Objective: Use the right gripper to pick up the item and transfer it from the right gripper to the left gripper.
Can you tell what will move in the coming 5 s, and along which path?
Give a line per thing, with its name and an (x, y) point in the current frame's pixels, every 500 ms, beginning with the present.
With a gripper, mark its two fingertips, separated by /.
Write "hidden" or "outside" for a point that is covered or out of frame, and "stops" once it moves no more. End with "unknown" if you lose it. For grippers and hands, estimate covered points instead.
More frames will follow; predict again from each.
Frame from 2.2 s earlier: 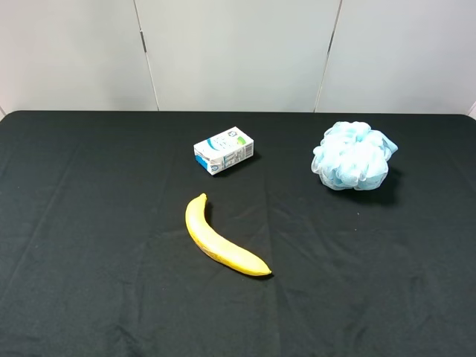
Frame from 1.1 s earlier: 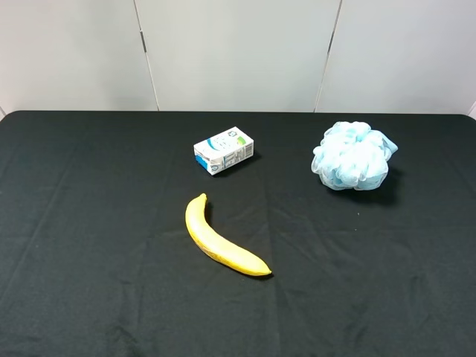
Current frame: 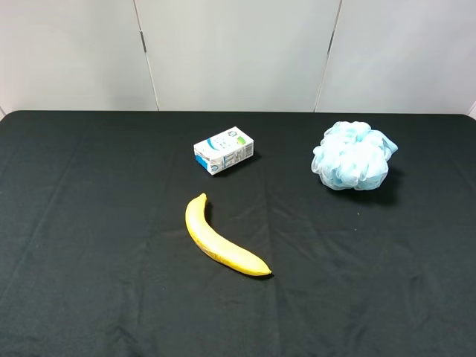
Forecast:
blue and white bath pouf: (353, 156) (353, 156) (353, 156) (353, 156) (353, 158) (351, 148) (348, 121) (344, 95) (304, 92) (243, 129) (190, 145)
right gripper: outside (452, 76)/(474, 69) (401, 103)/(435, 95) (350, 131)/(395, 121) (332, 152)/(377, 142) (333, 149)/(370, 140) (335, 119)/(361, 112) (338, 88)/(352, 84) (298, 84)/(309, 81) (234, 120)/(246, 116) (184, 134)/(197, 129)

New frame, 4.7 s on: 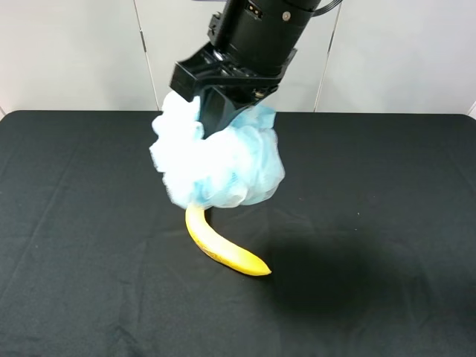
blue and white bath pouf: (216, 152) (172, 139) (168, 133) (157, 120) (162, 117) (166, 114) (173, 111) (174, 108) (174, 97) stops
right gripper: (206, 144)/(218, 139) (168, 126)/(181, 121) (165, 121)/(178, 116) (158, 109)/(172, 103) (161, 107)/(175, 102) (164, 105)/(178, 100) (154, 103)/(219, 84) (149, 108)/(230, 84) (192, 96)/(264, 76) (326, 153)/(399, 126) (427, 234)/(475, 159)
left gripper: outside outside outside (101, 199)/(61, 145) (137, 180)/(110, 143) (173, 161)/(159, 141) (187, 153)/(178, 139) (187, 151)/(178, 137) (187, 145)/(178, 131) stops

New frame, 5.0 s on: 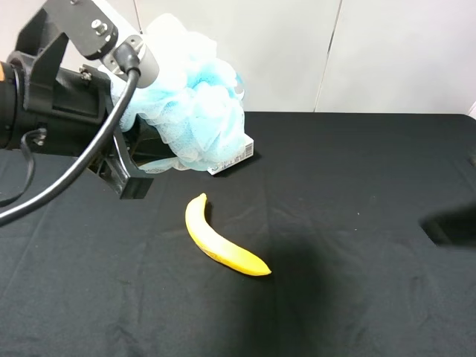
blue and white bath pouf: (175, 96) (175, 96) (175, 96) (175, 96) (175, 96) (175, 97) (176, 97) (171, 90) (89, 103) (36, 118) (86, 166)
left gripper: (187, 145)/(178, 131) (187, 145)/(178, 131) (187, 145)/(178, 131) (187, 145)/(178, 131) (187, 145)/(178, 131) (187, 146)/(178, 132) (187, 147)/(178, 133) (181, 142)/(172, 129) (97, 140)/(87, 131) (42, 151)/(32, 145) (89, 191)/(78, 188)

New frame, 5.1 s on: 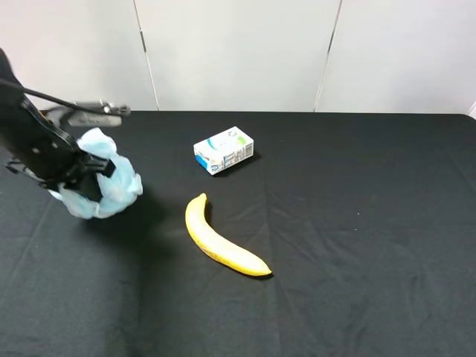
blue and white bath pouf: (97, 175) (103, 176) (110, 177) (117, 178) stops
left gripper: (100, 199)/(89, 196) (117, 204)/(75, 202) (120, 194)/(65, 192) (75, 151)/(6, 140) outside outside outside outside outside outside outside

